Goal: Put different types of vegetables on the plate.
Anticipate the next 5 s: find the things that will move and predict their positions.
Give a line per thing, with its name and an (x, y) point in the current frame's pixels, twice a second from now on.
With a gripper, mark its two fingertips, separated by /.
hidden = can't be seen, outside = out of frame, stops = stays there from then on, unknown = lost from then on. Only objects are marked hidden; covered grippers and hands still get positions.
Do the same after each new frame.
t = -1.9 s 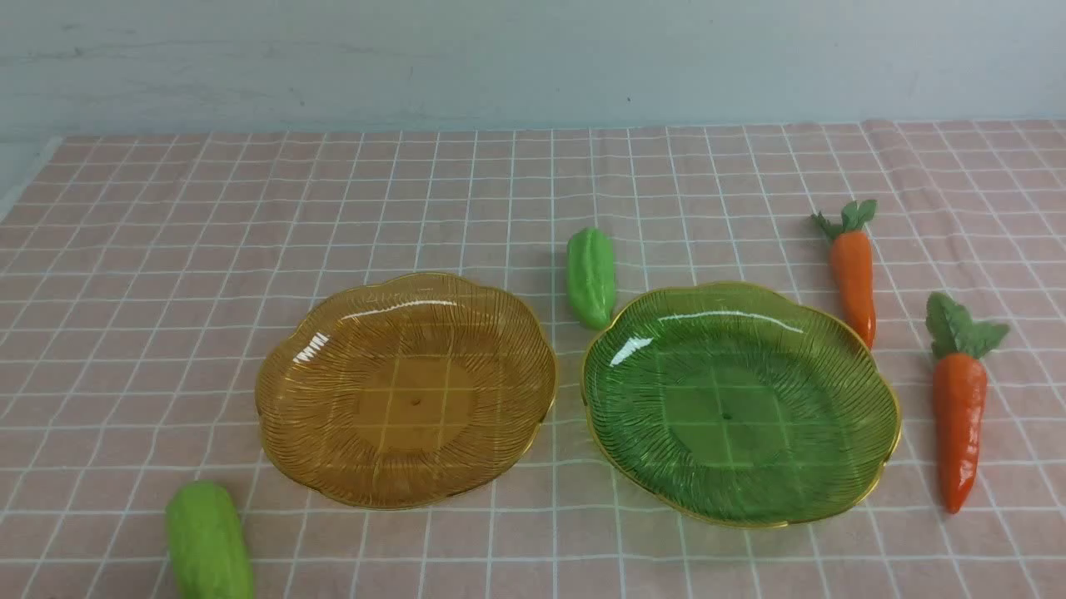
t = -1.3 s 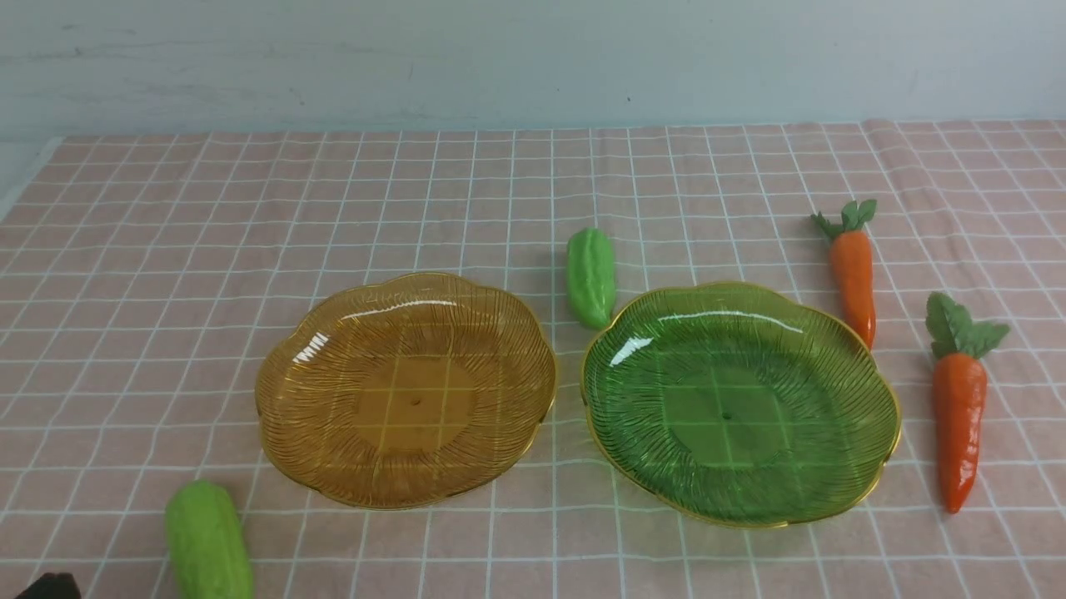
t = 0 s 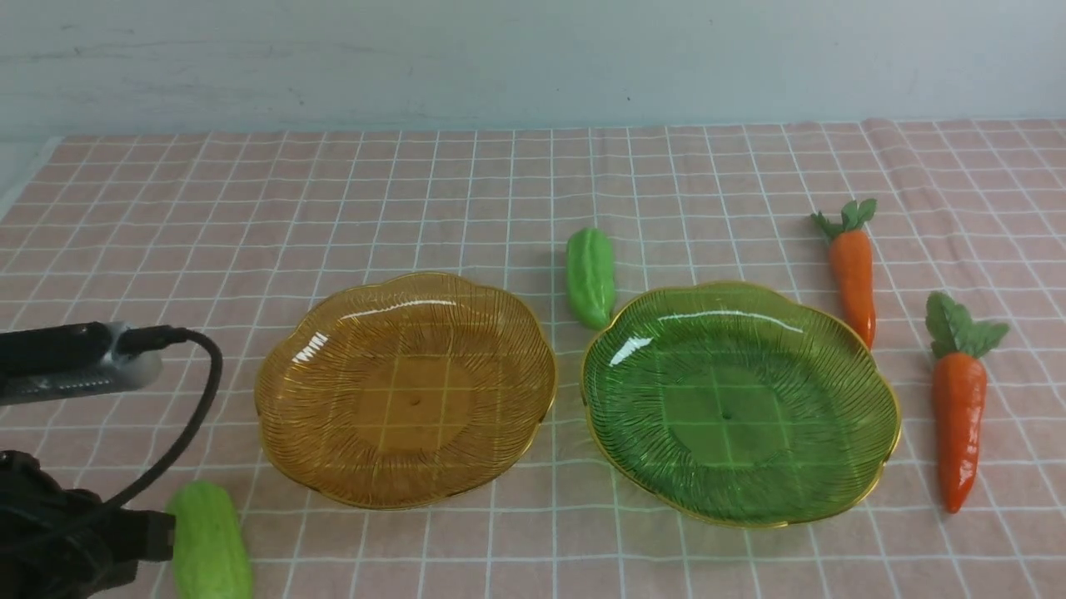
green gourd: (210, 547) (210, 547) (210, 547) (217, 422) (350, 367) (397, 358) (412, 374) stops
green gourd: (590, 276) (590, 276) (590, 276) (590, 276) (590, 276) (590, 276) (589, 277) (577, 267) (497, 158) (320, 207) (318, 354)
robot's left gripper: (139, 559)/(139, 559) (121, 542)/(142, 540) (172, 577)/(252, 559) (229, 381)/(277, 375) (379, 360)/(425, 362) (391, 289)/(472, 293) (551, 199)/(617, 205) (577, 277)/(632, 284) (541, 163)/(579, 169) (323, 131)/(368, 141) (303, 379)/(347, 385)
robot's right gripper: outside outside (1022, 374)/(1024, 374) (1027, 375)/(1029, 375) (1028, 389)/(1030, 389) (1035, 397)/(1037, 397) (1033, 403)/(1035, 403) (1036, 419)/(1038, 419) outside outside outside

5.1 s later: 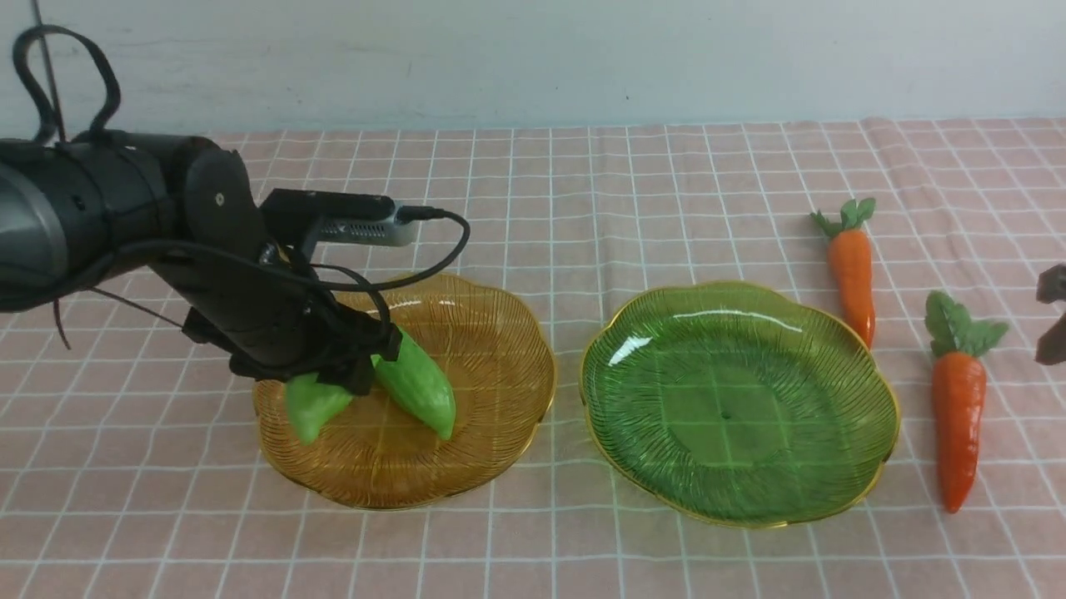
green gourd: (328, 386) (351, 414) (355, 398) stops
orange carrot with leaves: (959, 398) (969, 383) (956, 323) (751, 328) (724, 376) (713, 396) stops
orange carrot with leaves: (851, 271) (851, 271) (851, 271) (851, 271) (851, 271) (861, 269) (924, 112) (857, 287) (776, 385) (761, 396) (761, 396)
robot's left gripper: (320, 380)/(363, 384) (330, 379)/(405, 380) (327, 298)/(329, 298) (232, 367)/(232, 367) (216, 425)/(216, 425) (200, 458)/(200, 458) (179, 448)/(179, 448) (167, 444)/(167, 444) (143, 436)/(143, 436) (74, 484)/(74, 484) (68, 482)/(68, 482)
robot's right gripper: (1054, 363)/outside (932, 389)/(1003, 410) (977, 279)/(1018, 294) (720, 314)/(759, 319) (810, 197)/(881, 202) (832, 279)/(864, 282) (900, 57)/(941, 63) (801, 342)/(841, 341) (783, 337)/(849, 334) (1027, 51)/(1037, 51) outside

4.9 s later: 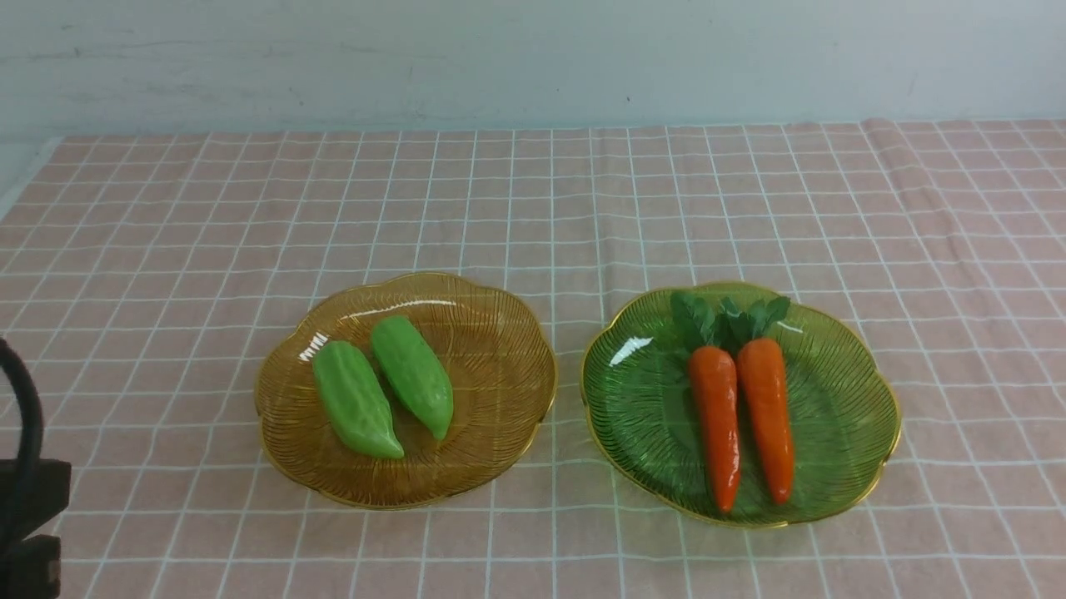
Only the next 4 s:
robot's left gripper: (60, 479)/(60, 479) (63, 486)/(63, 486) outside outside outside stops

